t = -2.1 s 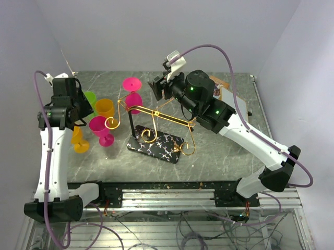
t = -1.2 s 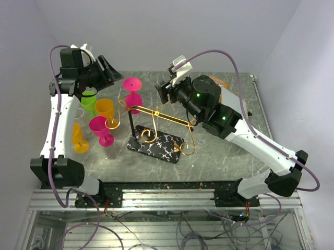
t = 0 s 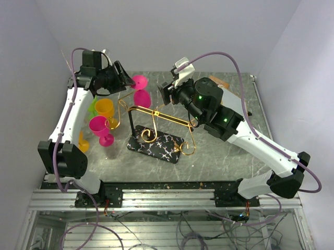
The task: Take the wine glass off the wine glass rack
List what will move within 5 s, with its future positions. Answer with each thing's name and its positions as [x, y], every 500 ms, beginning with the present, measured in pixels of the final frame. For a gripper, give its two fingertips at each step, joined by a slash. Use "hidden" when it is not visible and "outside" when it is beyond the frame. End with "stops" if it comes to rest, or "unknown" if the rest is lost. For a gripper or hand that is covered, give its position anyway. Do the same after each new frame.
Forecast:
pink plastic wine glass: [141, 93] [141, 93] [138, 96] [134, 98] [130, 98] [127, 97] [121, 94] [116, 90] [111, 87] [117, 85] [129, 83]
robot's left gripper: [127, 89]/[136, 84] [130, 88]/[140, 83] [128, 87]/[137, 83] [128, 88]/[134, 85] [129, 90]/[132, 88] [130, 89]/[131, 89] [126, 91]/[126, 90] [121, 85]/[121, 85] [112, 75]/[112, 75] [105, 61]/[105, 61] [120, 68]/[120, 68]
robot's right gripper: [158, 85]/[172, 77] [159, 85]/[172, 77] [159, 86]/[172, 77] [159, 86]/[172, 78] [159, 86]/[172, 78] [159, 86]/[172, 78] [159, 86]/[173, 78] [159, 86]/[173, 78] [159, 87]/[173, 78] [151, 92]/[164, 83] [159, 75]/[168, 67]

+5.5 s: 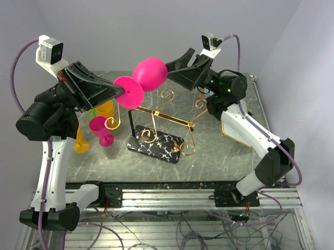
pink plastic wine glass: [141, 81] [149, 86] [158, 77] [161, 67] hidden hidden hidden hidden [105, 156] stops
robot's left gripper: [123, 89]/[123, 89] [122, 97]/[122, 97] [115, 80]/[119, 92] [71, 90]/[90, 91] [30, 101]/[53, 100] [20, 105]/[44, 103] [18, 108]/[44, 105] [21, 108]/[47, 104] [21, 108]/[48, 104] [21, 110]/[47, 106] [40, 105]/[63, 99]
robot's right gripper: [167, 73]/[160, 67] [173, 80]/[171, 79] [188, 78]/[187, 77] [167, 74]/[167, 74] [123, 126]/[123, 125] [108, 157]/[108, 156] [100, 163]/[100, 163] [103, 162]/[103, 161] [99, 164]/[103, 151] [106, 138]/[117, 115] [164, 89]/[184, 76]

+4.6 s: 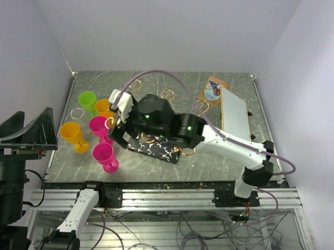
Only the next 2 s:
robot's left gripper: [22, 110]/[47, 106] [42, 103]/[65, 98] [56, 95]/[78, 90] [55, 96]/[78, 91] [56, 98]/[77, 93]
robot's right gripper: [108, 135]/[119, 112] [170, 87]/[191, 76] [224, 89]/[248, 84] [253, 93]/[273, 97] [265, 94]/[281, 101]

